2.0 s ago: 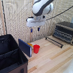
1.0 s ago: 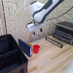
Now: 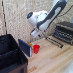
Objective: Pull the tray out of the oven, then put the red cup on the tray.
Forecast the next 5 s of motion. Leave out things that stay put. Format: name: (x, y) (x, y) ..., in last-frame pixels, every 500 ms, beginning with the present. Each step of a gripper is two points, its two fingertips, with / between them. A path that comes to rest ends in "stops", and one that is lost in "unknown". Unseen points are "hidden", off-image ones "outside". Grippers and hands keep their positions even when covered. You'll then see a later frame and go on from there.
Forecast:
grey ribbed oven tray: (67, 33) (67, 33) (67, 33) (67, 33) (67, 33) (67, 33) (67, 33) (67, 33) (67, 33) (67, 33) (65, 33)
gripper: (45, 32)/(40, 36) (47, 31)/(43, 36) (51, 30)/(48, 36) (56, 30)/(53, 35) (61, 30)/(57, 35) (64, 31)/(60, 35) (65, 32)/(61, 36) (65, 32)/(61, 36) (64, 34)/(63, 35) (63, 34)/(63, 34) (60, 35)/(60, 35)

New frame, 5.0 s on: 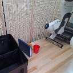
grey ribbed oven tray: (65, 33) (63, 34) (63, 35) stops
gripper: (60, 35)/(60, 35) (57, 36)/(57, 37) (57, 36)/(55, 39) (59, 31)/(55, 36) (61, 30)/(56, 34) (61, 31)/(55, 34) (57, 30)/(50, 33) (52, 31)/(45, 32) (47, 34)/(40, 35) (43, 41)/(36, 41) (43, 46)/(36, 47)

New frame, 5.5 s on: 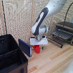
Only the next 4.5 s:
red cup: (37, 49) (37, 49) (37, 46) (37, 41) (37, 36) (40, 31) (45, 29) (51, 27) (57, 27) (60, 29)
gripper: (44, 49)/(37, 49) (43, 50)/(39, 50) (41, 50)/(40, 50) (40, 44)/(40, 45) (41, 37)/(40, 37) (43, 33)/(43, 33) (49, 29)/(49, 29) (55, 29)/(55, 29) (61, 29)/(60, 29) (65, 31)/(65, 30)

